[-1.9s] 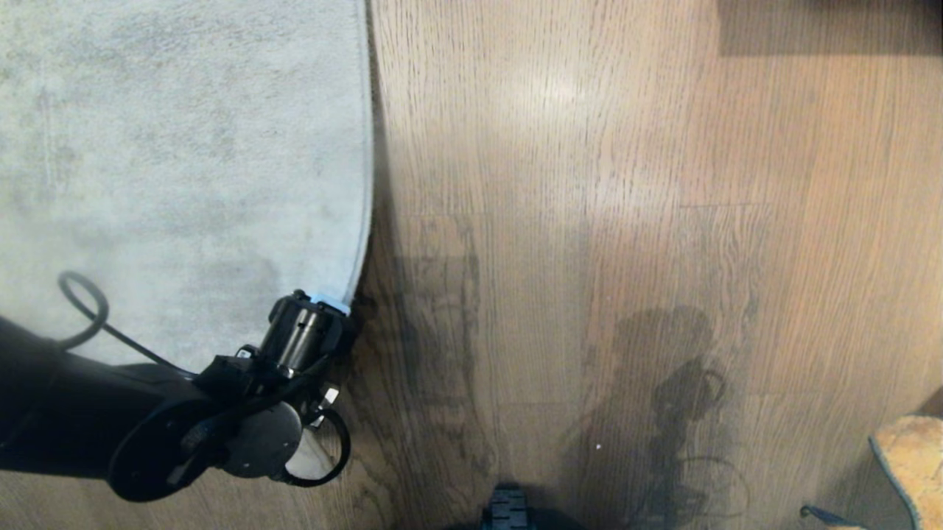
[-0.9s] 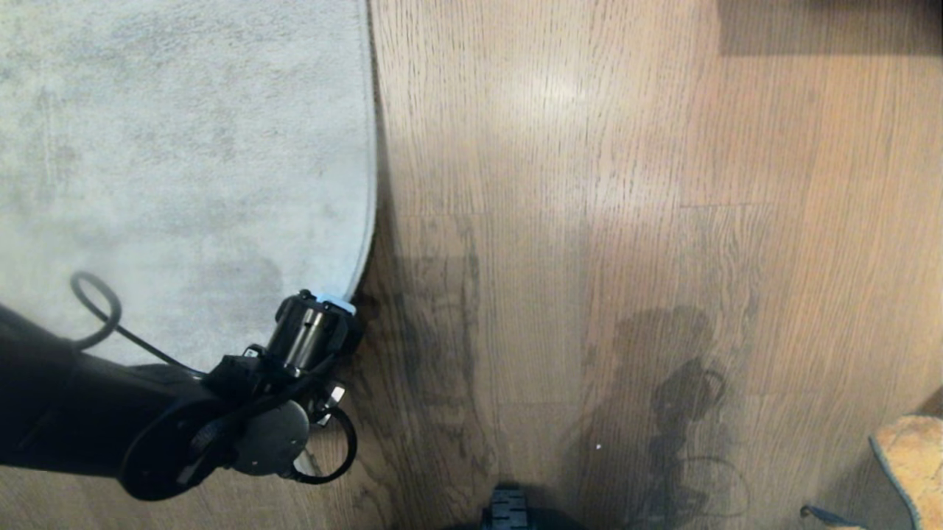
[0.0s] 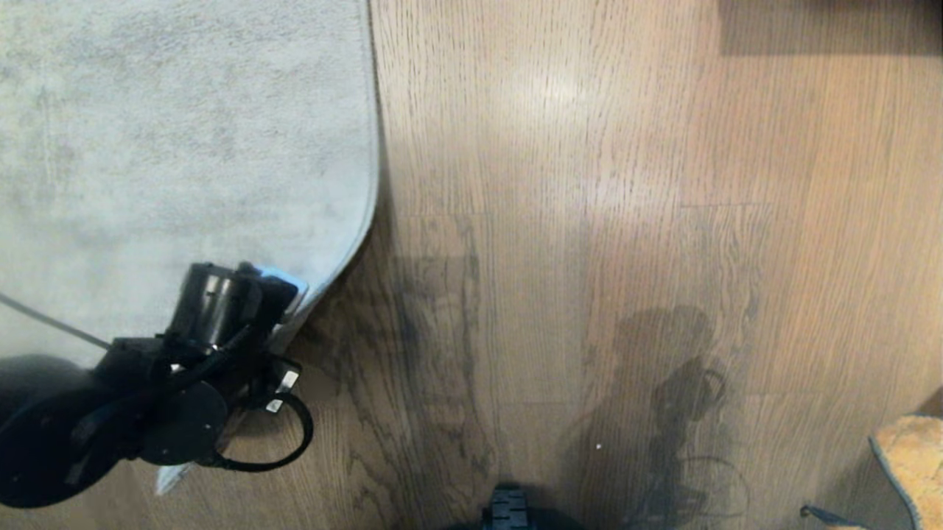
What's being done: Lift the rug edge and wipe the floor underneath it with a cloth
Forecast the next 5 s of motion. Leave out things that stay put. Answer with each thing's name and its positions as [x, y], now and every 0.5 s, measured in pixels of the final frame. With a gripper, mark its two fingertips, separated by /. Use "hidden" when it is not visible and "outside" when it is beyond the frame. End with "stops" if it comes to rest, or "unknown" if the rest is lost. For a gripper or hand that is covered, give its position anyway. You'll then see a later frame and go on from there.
light grey rug: [167, 203] [163, 199] [159, 196] [156, 197] [154, 199] [153, 201] [165, 212] [174, 222] stops
robot's left gripper: [266, 344]/[273, 346] [228, 329]/[234, 331] [189, 323]/[197, 325] [171, 330]/[179, 332] [165, 335]/[173, 338] [159, 340]/[167, 343] [160, 343]/[168, 345] [159, 342]/[167, 345] [154, 347]/[162, 349] [153, 347]/[161, 349] [154, 356]/[162, 359]

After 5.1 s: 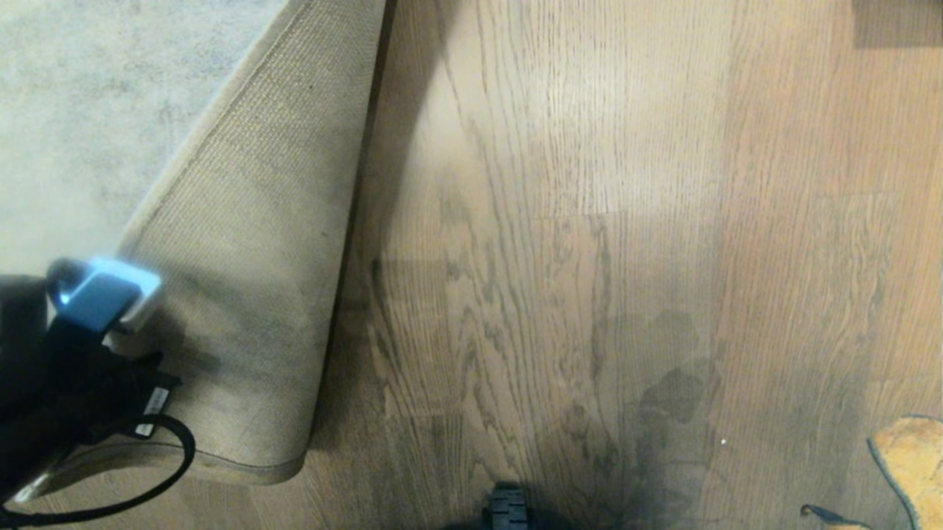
orange cloth: [908, 478] [908, 474] [901, 439] [845, 380] [714, 333] [587, 299] [468, 292] [422, 269] [429, 242] [447, 204] [457, 169]
robot's left gripper: [154, 357]/[162, 359] [152, 361]/[161, 363] [153, 365]/[161, 367] [155, 371]/[163, 373] [162, 370]/[170, 373] [174, 364]/[182, 367] [180, 367]/[187, 369] [179, 370]/[187, 372] stops
robot's right gripper: outside outside outside [921, 396]/[932, 388] [762, 351]/[767, 342] [576, 291]/[582, 284] [454, 293]/[462, 286] [419, 275]/[428, 270] [431, 240]/[440, 236] [462, 181]/[471, 179] [482, 134]/[491, 133]

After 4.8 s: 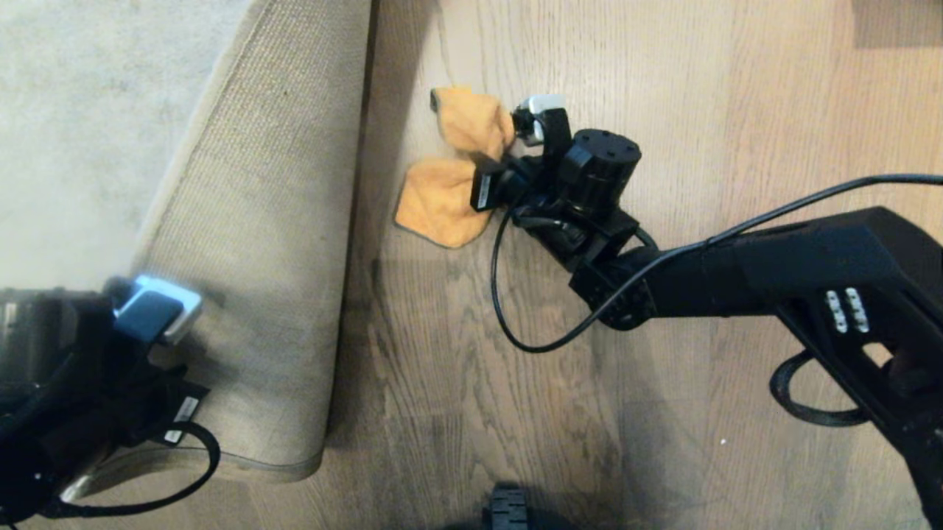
orange cloth: [458, 168] [451, 178] [382, 290] [399, 266] [416, 243] [434, 219] [465, 185] [474, 265] [433, 293] [413, 252] [448, 228]
robot's left gripper: [177, 373]/[184, 376] [177, 374]/[184, 377] [180, 374]/[187, 377] [180, 381]/[187, 383] [181, 385]/[188, 387] [181, 387]/[188, 389] [181, 386]/[188, 388] [182, 386]/[189, 389] [185, 388]/[192, 391] stops
robot's right gripper: [479, 143]/[488, 142] [458, 161]/[468, 159] [382, 300]/[392, 294] [356, 332]/[366, 325] [394, 277]/[404, 272] [447, 188]/[456, 186] [469, 144]/[479, 142] [471, 271]/[481, 266] [424, 301]/[433, 296] [404, 235]/[413, 232] [458, 153]/[467, 152]

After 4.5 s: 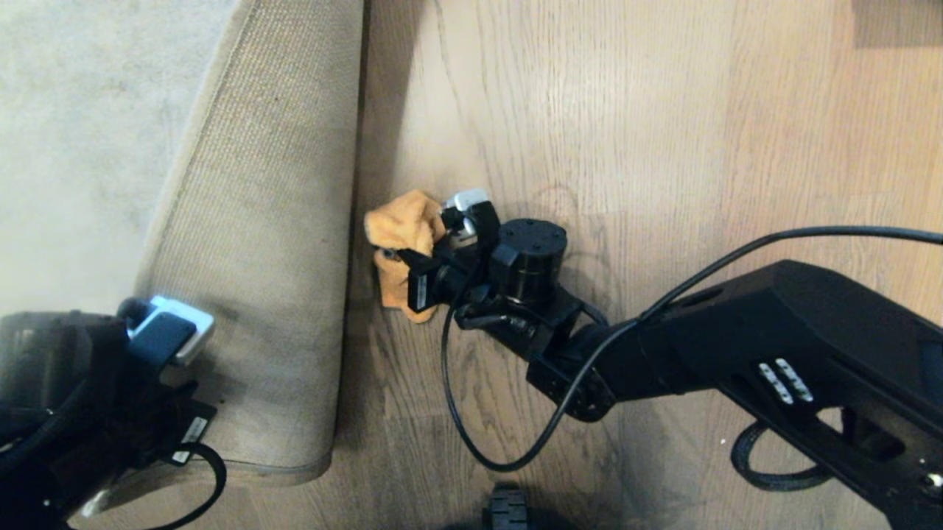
orange cloth: [411, 253] [446, 230] [480, 206] [515, 192] [488, 281] [448, 274] [434, 260] [433, 246] [431, 231] [429, 210] [435, 172]
robot's right gripper: [402, 240]/[412, 237] [453, 158]/[462, 157] [493, 97]/[503, 97] [511, 172]/[521, 170] [481, 280]/[490, 275] [439, 279]/[449, 275] [426, 260]/[435, 257] [426, 229]/[435, 227] [422, 200]/[431, 199] [420, 185]/[429, 183] [430, 135]/[439, 135]

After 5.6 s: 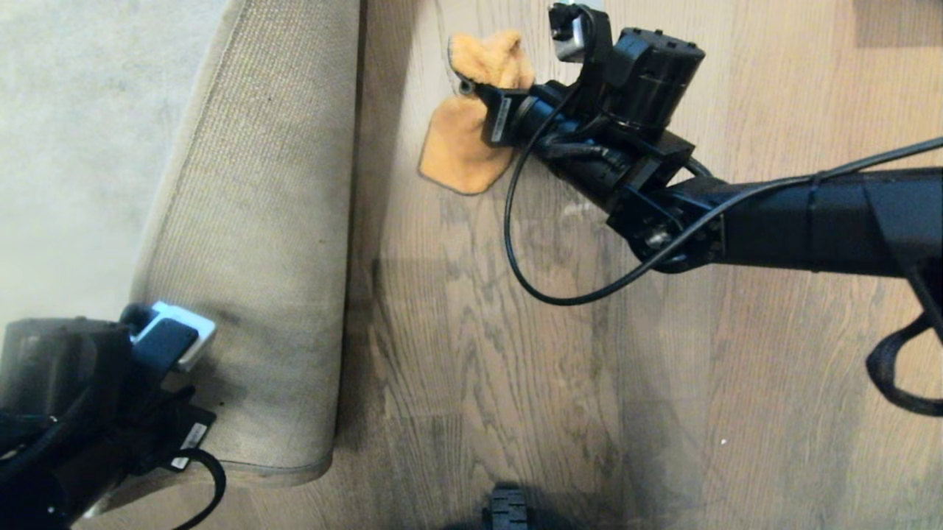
orange cloth: [477, 115] [540, 138] [619, 171] [700, 205] [776, 272] [851, 347] [901, 433] [893, 484] [891, 496] [895, 496] [899, 495]
robot's left gripper: [184, 396]/[191, 398] [187, 396]/[194, 399] [190, 396]/[197, 399] [191, 398]/[198, 401] [202, 401]/[209, 404] [206, 396]/[213, 399] stops
robot's right gripper: [482, 77]/[492, 78] [547, 105]/[557, 104] [610, 157]/[620, 154] [699, 197]/[710, 194] [829, 254]/[842, 252] [918, 344]/[935, 342] outside outside outside outside outside

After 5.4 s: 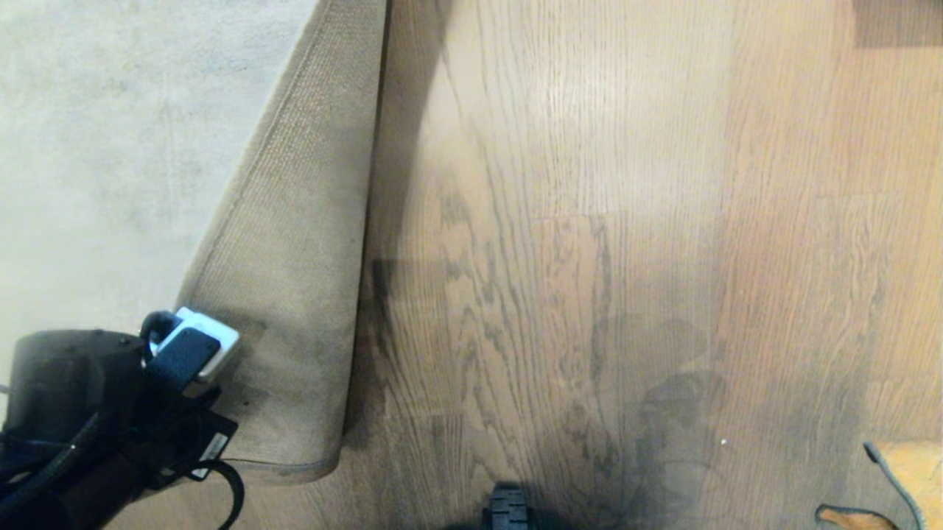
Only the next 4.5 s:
light grey rug: [181, 234] [185, 232] [187, 230] [189, 230] [197, 224] [218, 211] [227, 209] [231, 208] [240, 212] [256, 221]
robot's left gripper: [213, 392]/[219, 396] [220, 389]/[227, 393] [228, 390]/[235, 393] [229, 390]/[236, 393] [225, 388]/[240, 396] [206, 372]/[265, 400] [224, 360]/[303, 389] [242, 350]/[330, 374] [238, 320]/[330, 342] [232, 314]/[328, 337]

